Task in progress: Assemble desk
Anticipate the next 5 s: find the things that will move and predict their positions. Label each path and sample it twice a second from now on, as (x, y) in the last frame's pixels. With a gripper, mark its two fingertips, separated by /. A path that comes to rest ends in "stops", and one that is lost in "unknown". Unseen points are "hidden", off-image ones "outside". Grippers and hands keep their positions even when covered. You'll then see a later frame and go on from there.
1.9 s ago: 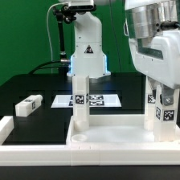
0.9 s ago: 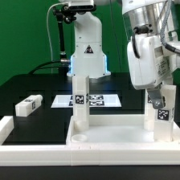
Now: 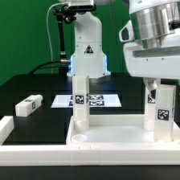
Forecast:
white desk leg: (165, 113) (165, 113) (165, 113) (164, 113) (162, 113) stops
white desk top: (124, 133) (124, 133) (124, 133) (122, 132) (120, 132) (119, 131) stops
gripper: (157, 98)/outside (152, 99)/outside (159, 98)/(168, 101) (160, 98)/(159, 101) (159, 97)/(157, 102) (133, 79)/(134, 80) (122, 81)/(127, 80) (75, 68)/(91, 63) (60, 73)/(86, 67) (14, 85)/(40, 83) (17, 90)/(42, 86)

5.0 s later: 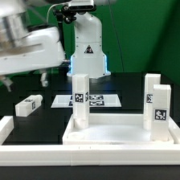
white desk leg: (29, 105) (29, 105) (29, 105) (29, 105) (28, 105) (28, 98) (27, 84) (30, 70) (39, 66) (52, 67) (59, 73)
gripper: (17, 90)/(42, 86) (12, 94)/(35, 90) (4, 103)/(25, 101) (13, 107)/(33, 106) (15, 108)/(28, 108) (17, 108)/(26, 108) (14, 77)/(24, 76) (23, 78)/(35, 77) (3, 53)/(16, 52) (30, 38)/(45, 37) (43, 44)/(59, 43)

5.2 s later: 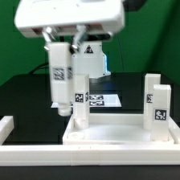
white desk leg: (61, 77) (74, 100) (75, 104) (75, 108) (74, 109) (71, 109) (69, 109) (68, 109) (68, 109) (68, 109) (72, 109)
gripper: (52, 49)/(67, 48) (67, 75)/(83, 75) (67, 79)/(82, 80) (70, 86)/(85, 87) (68, 87)/(87, 88) (61, 86)/(94, 89) (56, 80)/(90, 81) (44, 64)/(78, 61) (52, 81)/(86, 77) (53, 92)/(87, 90) (61, 92)/(79, 91)

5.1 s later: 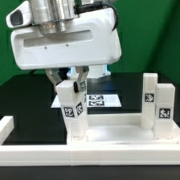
white desk leg: (73, 109) (72, 110) (76, 109) (80, 109) (80, 109) (80, 109) (79, 109) stops
gripper: (63, 92)/(77, 92) (66, 91)/(73, 94) (77, 90)/(77, 92) (85, 90)/(82, 93) (73, 81)/(88, 88) (71, 85)/(101, 88) (76, 87)/(93, 90) (77, 88)/(81, 91) (79, 88)/(77, 91) (73, 92)/(85, 96) (66, 97)/(98, 97)

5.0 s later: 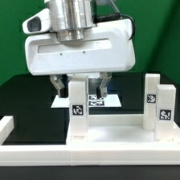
gripper: (66, 97)/(98, 97) (77, 98)/(91, 98) (83, 96)/(84, 99) (85, 97)/(85, 100) (76, 100)/(100, 103) (65, 96)/(97, 95) (73, 96)/(84, 97) (75, 96)/(75, 99) (72, 97)/(85, 99) (62, 98)/(92, 98) (69, 100)/(93, 98)

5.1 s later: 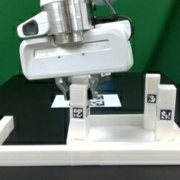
gripper: (69, 100)/(92, 98) (78, 98)/(84, 101) (77, 99)/(79, 102) (76, 98)/(83, 104) (76, 98)/(83, 104) (73, 99)/(86, 103) (66, 99)/(97, 97) (63, 100)/(99, 97) (71, 99)/(86, 99) (77, 97)/(84, 100) (73, 98)/(79, 100)

